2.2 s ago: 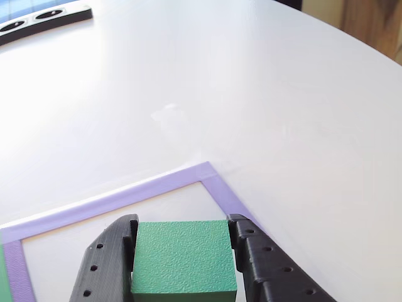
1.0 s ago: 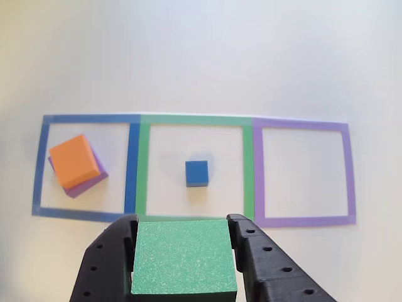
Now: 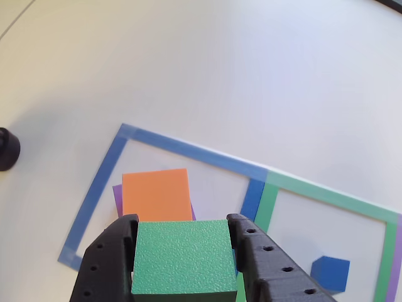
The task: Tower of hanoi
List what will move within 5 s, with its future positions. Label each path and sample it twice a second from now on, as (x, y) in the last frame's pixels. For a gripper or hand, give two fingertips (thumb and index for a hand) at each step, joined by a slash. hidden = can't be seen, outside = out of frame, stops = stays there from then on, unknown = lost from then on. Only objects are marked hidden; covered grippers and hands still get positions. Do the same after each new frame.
green block: (184, 263) (184, 263) (184, 263) (184, 263) (186, 266) (185, 269) (175, 296) hidden hidden hidden hidden
small blue cube: (330, 275) hidden hidden hidden hidden hidden hidden hidden hidden (105, 166) (85, 226)
orange block: (157, 203) (154, 246) hidden hidden (185, 291) (185, 293) hidden hidden hidden (6, 181) hidden
large purple block: (155, 215) hidden hidden hidden (179, 296) (176, 298) hidden hidden hidden (11, 186) hidden
black robot gripper: (134, 217)/(230, 217) (134, 217)/(230, 217) (134, 217)/(230, 217) (134, 217)/(230, 217) (134, 217)/(229, 217) (107, 218)/(229, 217) (94, 220)/(229, 217) (123, 219)/(229, 217) (153, 218)/(229, 217) (158, 219)/(229, 217) (64, 227)/(229, 217)

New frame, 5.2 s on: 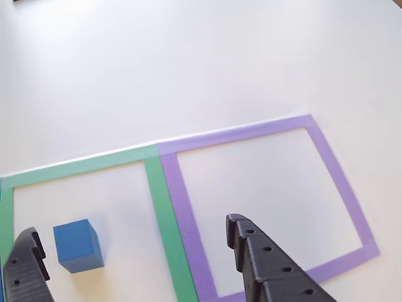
green block: hidden hidden hidden hidden hidden hidden hidden hidden hidden (55, 196) (100, 147)
small blue cube: (78, 246) (91, 238) (95, 252) (103, 248) (113, 236) (137, 234) (166, 236) (195, 238) stops
orange block: hidden hidden hidden hidden hidden hidden hidden hidden hidden (41, 234) (110, 168)
large purple block: hidden hidden hidden hidden hidden hidden hidden hidden (3, 252) (50, 242) (114, 175)
black robot gripper: (33, 230)/(229, 217) (29, 231)/(229, 217) (28, 231)/(229, 217) (32, 230)/(229, 217) (38, 228)/(229, 217) (71, 225)/(230, 217) (114, 221)/(230, 217) (158, 217)/(230, 217) stops

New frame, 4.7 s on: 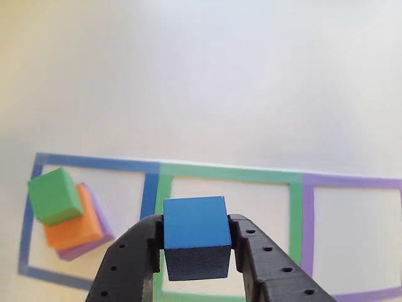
green block: (55, 196) (138, 104) (159, 121) (155, 199) (171, 245) (194, 266) (193, 264) (191, 264) (189, 258) (185, 274) (181, 289)
small blue cube: (197, 238) (197, 238) (197, 238) (197, 238) (197, 238) (197, 238) (197, 238) (196, 240) (193, 252) (188, 271) (183, 290)
orange block: (70, 218) (145, 124) (162, 145) (164, 229) (177, 275) (193, 290) (193, 288) (192, 289) (190, 283) (186, 291) (182, 299)
large purple block: (78, 223) (146, 132) (162, 153) (164, 238) hidden hidden hidden hidden (187, 293) hidden hidden
black robot gripper: (161, 217)/(231, 217) (161, 217)/(231, 217) (161, 217)/(231, 217) (161, 217)/(231, 217) (161, 217)/(231, 217) (161, 217)/(231, 217) (161, 217)/(231, 217) (158, 217)/(230, 217) (142, 217)/(229, 217) (107, 219)/(229, 217) (72, 221)/(229, 217)

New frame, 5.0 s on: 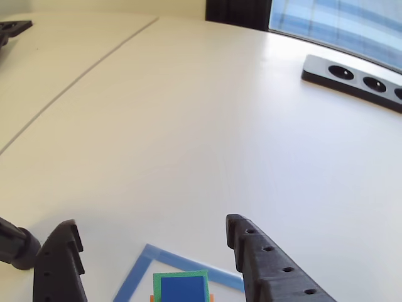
green block: (181, 289) (127, 183) (95, 114) (92, 152) (93, 219) (94, 286) hidden hidden hidden (106, 301) (106, 301)
small blue cube: (183, 290) (124, 185) (90, 115) (84, 154) (79, 223) (73, 293) hidden hidden hidden hidden hidden
orange block: (182, 299) (133, 204) (105, 134) (106, 170) (112, 225) (117, 279) hidden hidden hidden (116, 298) (116, 298)
large purple block: hidden (133, 210) (108, 141) (112, 178) (125, 226) (137, 274) (166, 287) (182, 296) (171, 299) (158, 298) (158, 298)
black robot gripper: (72, 221)/(229, 217) (191, 219)/(229, 217) (200, 220)/(229, 217) (200, 220)/(229, 217) (201, 220)/(229, 217) (202, 220)/(229, 217) (195, 219)/(229, 217) (195, 219)/(229, 217) (200, 220)/(229, 217) stops

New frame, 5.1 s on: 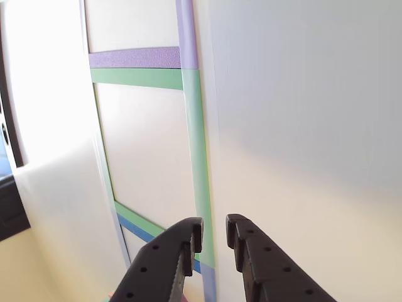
human hand: outside outside outside outside outside outside outside (97, 301)/(31, 301) (135, 299)/(72, 301) (146, 298)/(78, 301) (144, 298)/(74, 301)

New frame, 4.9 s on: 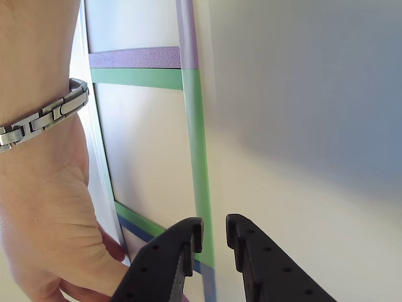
green block: hidden hidden hidden hidden hidden (56, 193) (16, 36) (33, 4) (39, 6) stops
orange block: hidden hidden hidden hidden hidden (76, 186) (46, 33) (67, 5) (73, 7) stops
large purple block: (158, 298) (158, 298) (158, 298) (158, 298) hidden hidden (79, 32) (103, 6) (113, 8) stops
human hand: (148, 298)/(75, 301) (123, 301)/(62, 301) (73, 301)/(22, 301) (109, 301)/(48, 301) (140, 292)/(86, 294) (117, 166)/(61, 166) (74, 28)/(9, 25) outside outside outside outside

